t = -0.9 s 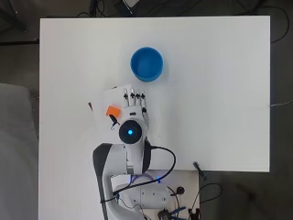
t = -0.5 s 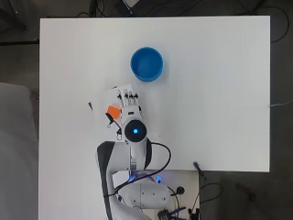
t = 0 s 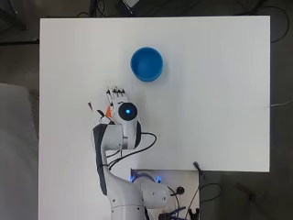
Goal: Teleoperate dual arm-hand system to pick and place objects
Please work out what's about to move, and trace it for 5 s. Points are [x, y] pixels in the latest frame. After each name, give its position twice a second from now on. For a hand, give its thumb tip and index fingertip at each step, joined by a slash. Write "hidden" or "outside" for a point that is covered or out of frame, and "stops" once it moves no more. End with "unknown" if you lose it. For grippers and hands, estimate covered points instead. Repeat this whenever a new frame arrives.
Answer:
orange cube: [113, 112] [117, 113] [132, 114] [133, 114] [132, 115] [130, 115] [126, 112] [128, 82] [139, 64] [143, 62] [144, 62]
white five-fingered robot hand: [98, 110]/[108, 88] [100, 111]/[107, 91] [106, 111]/[108, 96] [121, 107]/[135, 89] [123, 114]/[135, 94] [119, 120]/[130, 103] [118, 115]/[124, 102] [121, 83]/[126, 71] [133, 66]/[139, 54] [128, 69]/[137, 53] [117, 74]/[130, 54]

